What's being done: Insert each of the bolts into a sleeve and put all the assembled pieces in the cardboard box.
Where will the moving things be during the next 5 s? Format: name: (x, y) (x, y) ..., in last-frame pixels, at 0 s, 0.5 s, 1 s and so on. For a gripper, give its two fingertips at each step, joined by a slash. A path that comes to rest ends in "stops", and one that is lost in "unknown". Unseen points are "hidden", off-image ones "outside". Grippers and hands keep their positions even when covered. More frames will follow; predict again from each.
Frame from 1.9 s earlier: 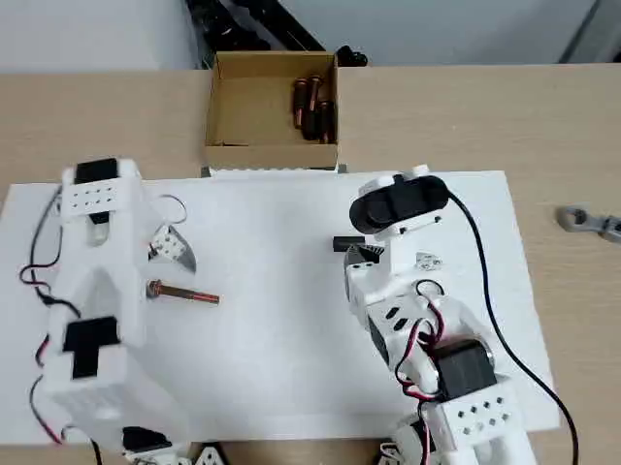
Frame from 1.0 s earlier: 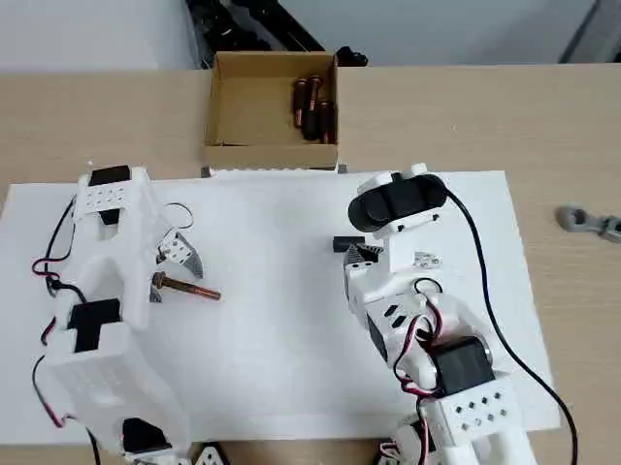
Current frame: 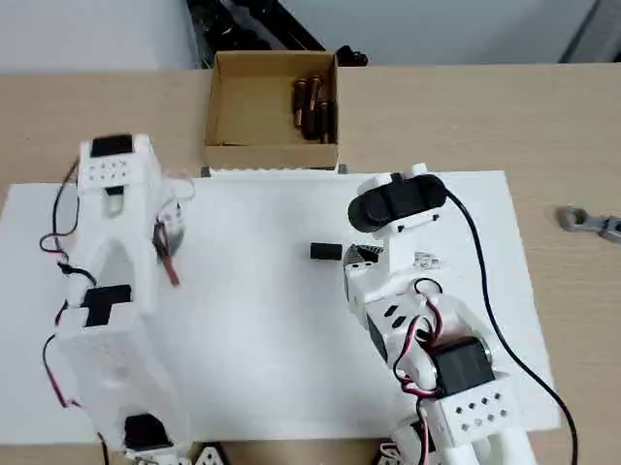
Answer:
copper bolt: (167, 257) (169, 221) (171, 184) (168, 173) (159, 198) (149, 222) (142, 233) (137, 222) (131, 221) (126, 220) (122, 219)
left gripper: (171, 257)/(159, 260) (174, 224)/(161, 226) (178, 190)/(162, 192) (176, 179)/(160, 180) (169, 199)/(151, 200) (161, 219)/(143, 220) (155, 226)/(136, 228) (151, 215)/(131, 217) (146, 215)/(126, 217) (141, 215)/(121, 217) (138, 215)/(117, 217)
right gripper: (350, 246)/(358, 245) (344, 236)/(354, 234) (338, 227)/(350, 222) (334, 223)/(348, 220) (332, 228)/(349, 234) (331, 233)/(350, 247) (326, 238)/(347, 257) (316, 243)/(338, 262) (318, 244)/(339, 263) stops

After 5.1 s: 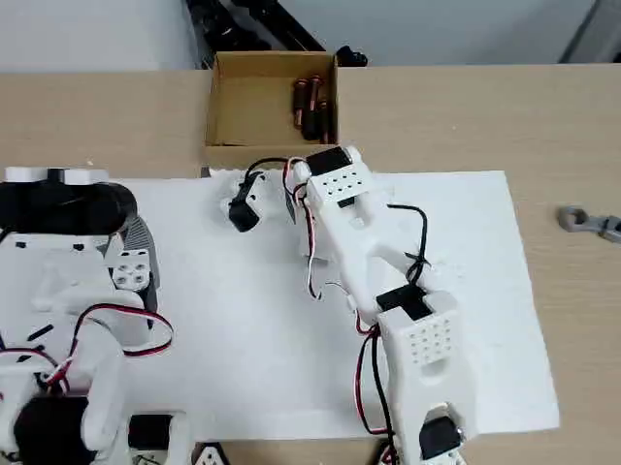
copper bolt: (122, 219) (122, 219) (122, 219) (122, 214) (120, 205) (126, 204) (165, 175) (229, 161) (287, 153) (294, 166) (285, 164)
black sleeve: hidden hidden hidden hidden hidden (389, 230) (357, 221) (328, 218) (304, 217) stops
left gripper: (138, 215)/(117, 217) (138, 215)/(117, 217) (138, 215)/(117, 217) (137, 210)/(117, 212) (136, 199)/(116, 202) (141, 199)/(121, 201) (179, 163)/(160, 166) (246, 153)/(227, 155) (306, 148)/(288, 149) (312, 164)/(294, 162) (301, 161)/(284, 161)
right gripper: (319, 247)/(334, 263) (321, 245)/(329, 258) (324, 237)/(333, 251) (331, 214)/(344, 219) (341, 173)/(363, 164) (368, 229)/(394, 218) (340, 218)/(367, 211) (313, 216)/(336, 205) (290, 215)/(310, 201) (291, 215)/(312, 201) (291, 218)/(314, 204)

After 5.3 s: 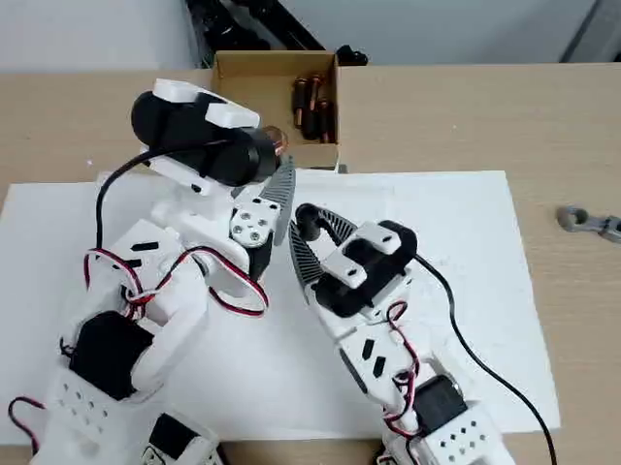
copper bolt: (275, 160) (287, 164) (300, 168) (309, 171) (300, 171) (292, 171) (291, 173) (296, 176) (301, 179) (307, 181) (309, 196)
left gripper: (290, 156)/(273, 157) (303, 161)/(284, 160) (316, 166)/(296, 164) (325, 169)/(304, 167) (317, 167)/(296, 166) (310, 165)/(288, 166) (309, 167)/(287, 167) (314, 171)/(291, 170) (318, 174)/(296, 172) (323, 178)/(301, 175) (323, 193)/(303, 188)

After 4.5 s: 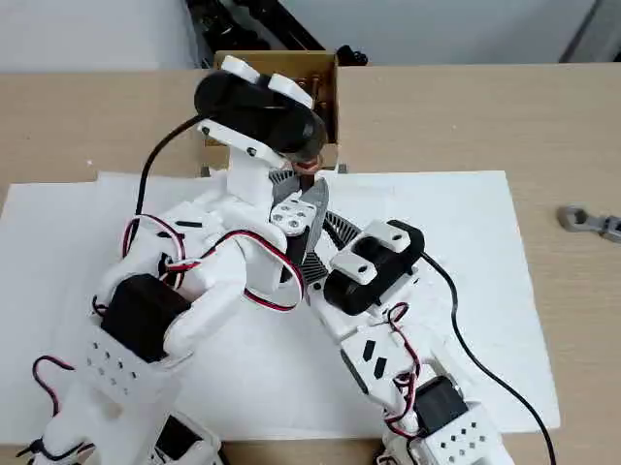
copper bolt: (307, 181) (309, 196) (325, 215) (317, 132) (310, 69) (305, 86) (306, 100) (294, 114) (290, 118) stops
black sleeve: hidden hidden (325, 225) (314, 142) (306, 76) hidden hidden (276, 136) stops
left gripper: (323, 178)/(301, 175) (323, 193)/(303, 188) (336, 214)/(285, 197) (247, 210)/(209, 202) (173, 210)/(147, 210) (160, 227)/(142, 227) (157, 231)/(142, 231) (157, 231)/(142, 231) (153, 221)/(141, 221) (160, 237)/(148, 237) (169, 262)/(158, 262)
right gripper: (294, 224)/(319, 208) (296, 226)/(321, 210) (312, 221)/(339, 200) (299, 135)/(324, 124) (289, 70)/(312, 67) (292, 88)/(312, 84) (293, 103)/(316, 97) (292, 100)/(326, 94) (306, 43)/(336, 40) (373, 119)/(394, 118) (452, 230)/(465, 231)

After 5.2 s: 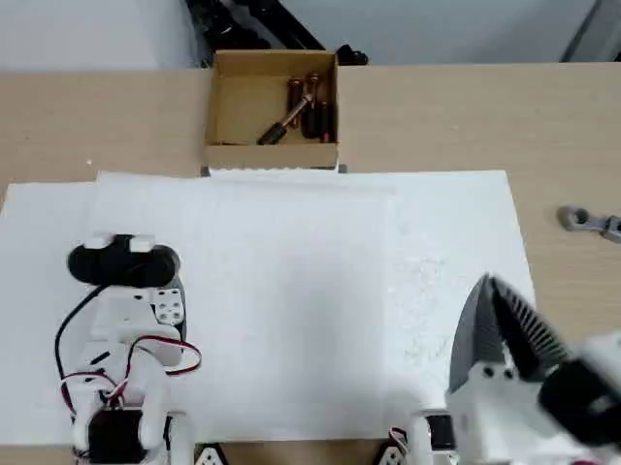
left gripper: (173, 271)/(162, 271) (179, 278)/(169, 278) (184, 284)/(175, 284) (189, 290)/(180, 290) stops
right gripper: (484, 275)/(494, 276) (461, 283)/(470, 284) (438, 290)/(446, 291) (420, 296)/(427, 297) stops

